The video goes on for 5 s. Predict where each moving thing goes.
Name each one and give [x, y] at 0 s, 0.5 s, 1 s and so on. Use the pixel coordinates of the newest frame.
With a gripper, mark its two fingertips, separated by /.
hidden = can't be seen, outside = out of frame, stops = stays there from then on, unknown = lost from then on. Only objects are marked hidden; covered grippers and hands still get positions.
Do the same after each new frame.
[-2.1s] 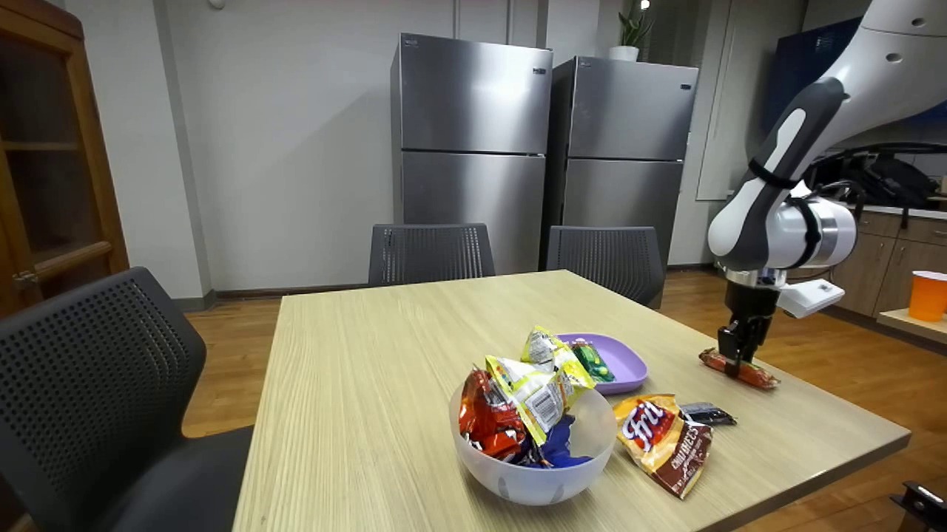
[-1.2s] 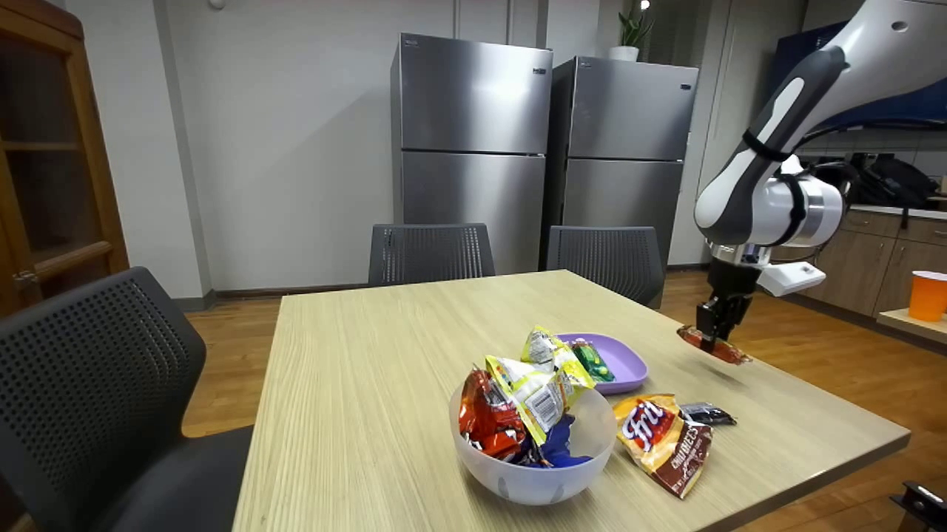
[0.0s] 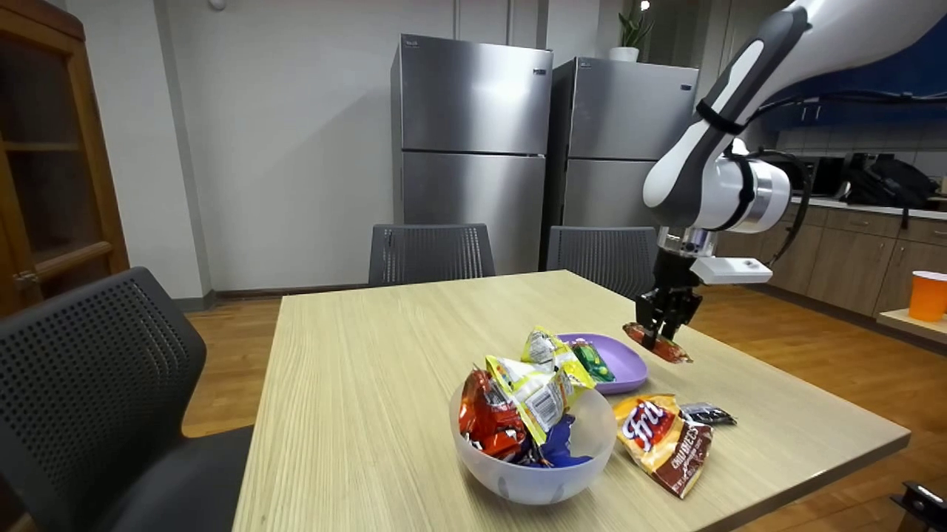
orange snack bar: [657, 343] [635, 340] [623, 341] [620, 354] [617, 361] stops
gripper: [664, 345]/[649, 348] [644, 344]/[627, 345] [632, 345]/[614, 344] [627, 355]/[609, 353] [637, 347]/[600, 345] [641, 340]/[600, 337] [643, 344]/[603, 343] [650, 358]/[616, 360] [642, 369]/[615, 374] [640, 387]/[622, 395] [657, 401]/[656, 407]

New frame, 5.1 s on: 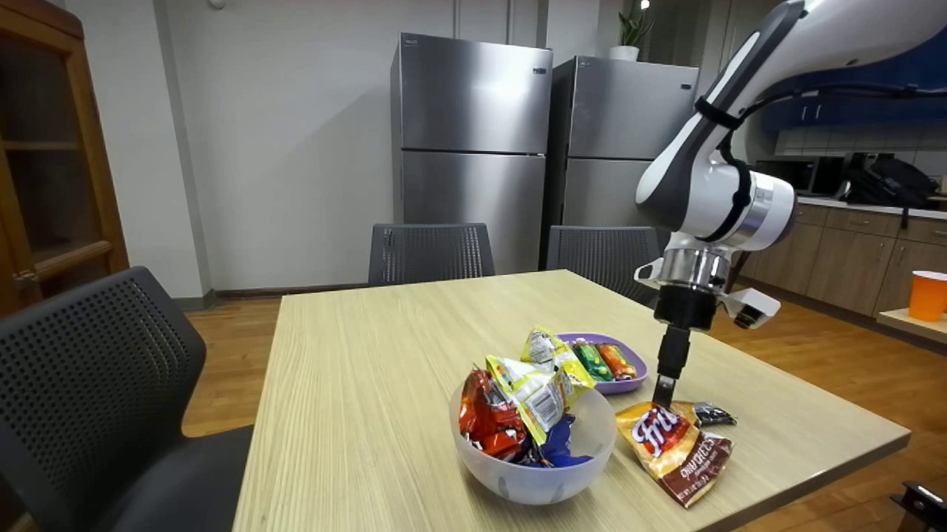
Fritos chili cheese chip bag: [673, 449] [674, 449] [674, 449] [675, 448] [672, 441] [655, 415] [637, 367] [624, 330] [601, 317] [585, 324] [572, 345]
gripper: [661, 402]/[664, 407] [673, 405]/[683, 409] [674, 414]/[682, 417] [676, 421]/[678, 422] [675, 419]/[675, 419] [661, 389]/[661, 389] [645, 346]/[645, 346] [632, 309]/[632, 309] [608, 294]/[608, 294] [593, 300]/[593, 300] [579, 314]/[579, 314]

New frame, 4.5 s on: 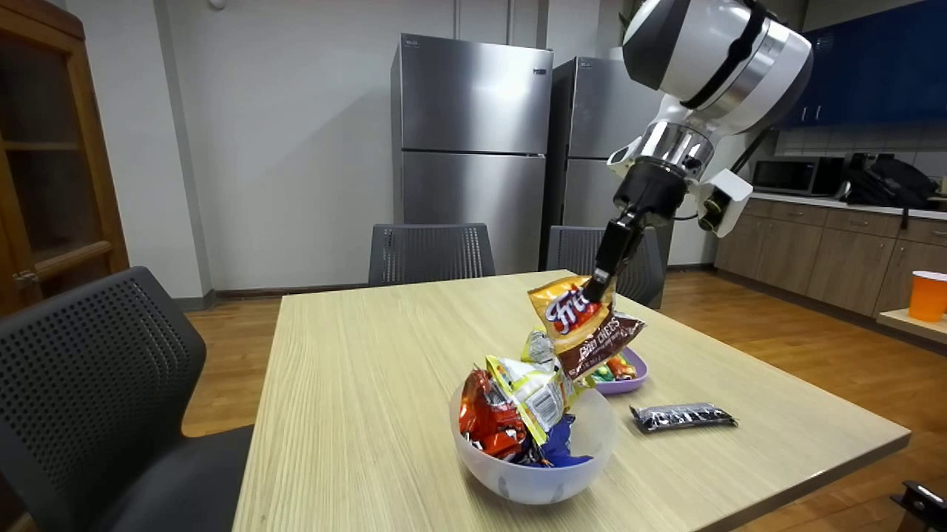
Fritos chili cheese chip bag: [584, 325] [571, 346] [566, 373] [560, 388] [551, 398] [548, 401] stops
gripper: [592, 300]/[592, 300] [578, 316]/[578, 316] [575, 340]/[575, 340] [569, 356]/[569, 356] [562, 365]/[562, 365] [559, 368]/[558, 368] [558, 365]/[556, 366] [561, 336]/[552, 336] [578, 323]/[565, 321] [604, 312]/[579, 311] [642, 317]/[602, 313]

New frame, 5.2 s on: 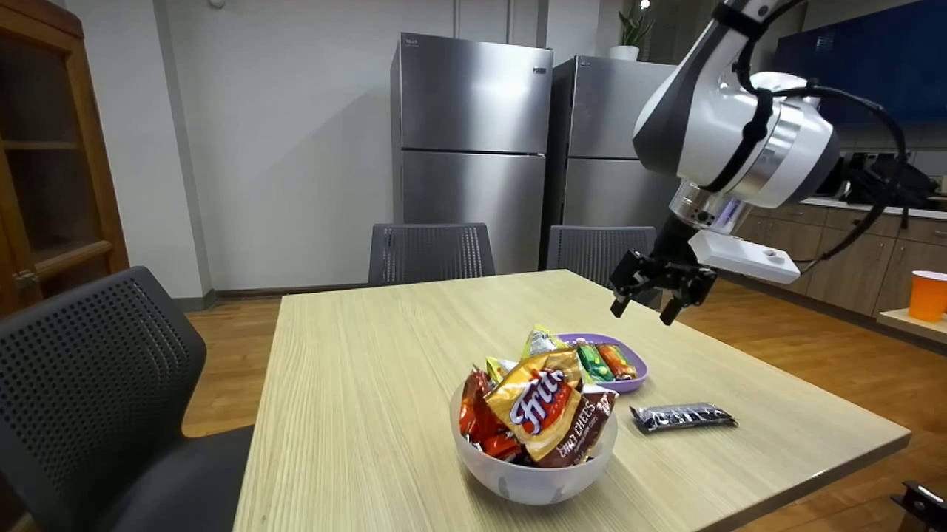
dark chocolate bar: [684, 418] [684, 418] [684, 418] [684, 418] [684, 418] [684, 418] [684, 418] [681, 418] [670, 413] [666, 395] [663, 377]
gripper: [663, 321]/[619, 316] [688, 334]/[639, 330] [687, 334]/[639, 330] [704, 362]/[649, 353] [726, 405]/[663, 387] [720, 417]/[657, 391] [717, 425]/[657, 396] [712, 431]/[656, 402] [689, 422]/[666, 410] [680, 407]/[666, 399] [676, 385]/[662, 378]

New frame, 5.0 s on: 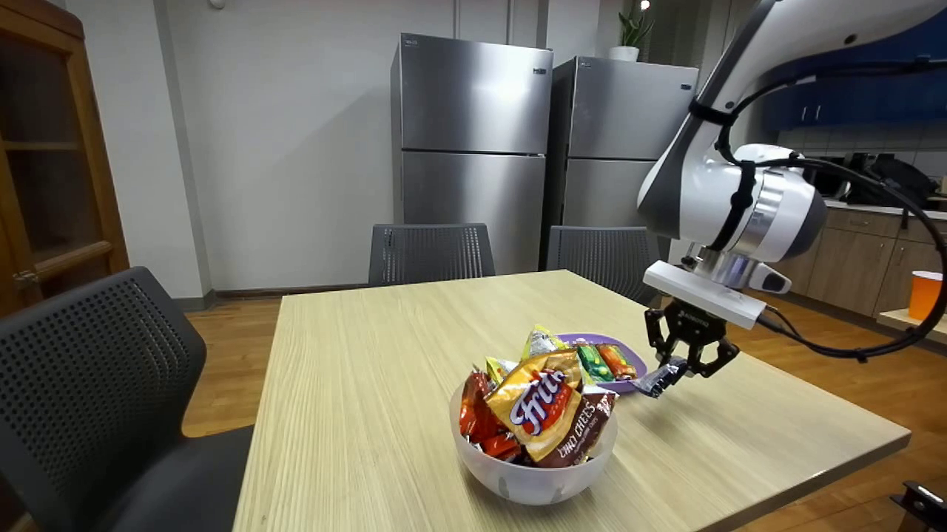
dark chocolate bar: [663, 377] [649, 359] [633, 337] [615, 321] [596, 318] [582, 327] [575, 333] stops
gripper: [676, 385]/[662, 378] [663, 368]/[650, 361] [646, 345]/[634, 338] [627, 326]/[616, 320] [605, 324]/[595, 318] [591, 333]/[581, 327] [583, 340]/[573, 335] [581, 344]/[571, 339] [585, 345]/[566, 336] [598, 339]/[557, 318] [626, 337]/[579, 316]

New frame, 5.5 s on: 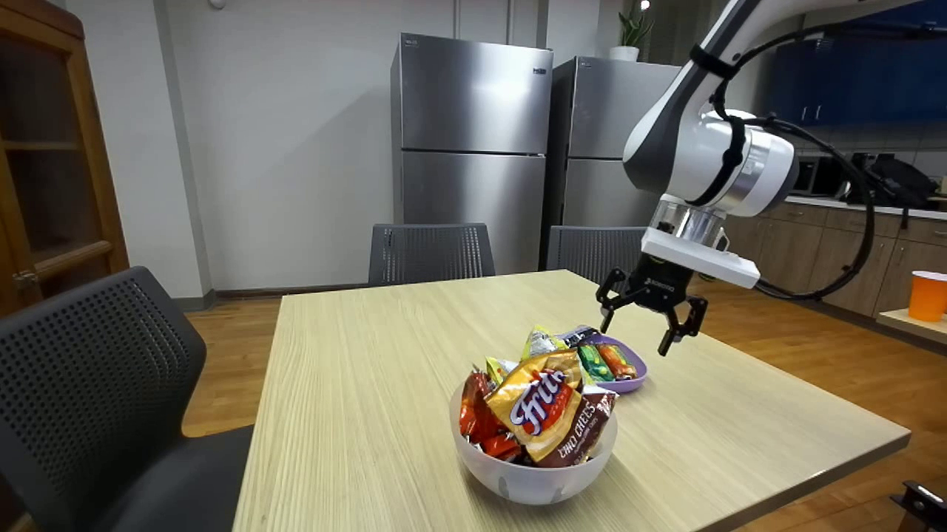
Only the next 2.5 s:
gripper: [659, 352]/[605, 334] [691, 350]/[637, 336] [697, 338]/[648, 327] stops

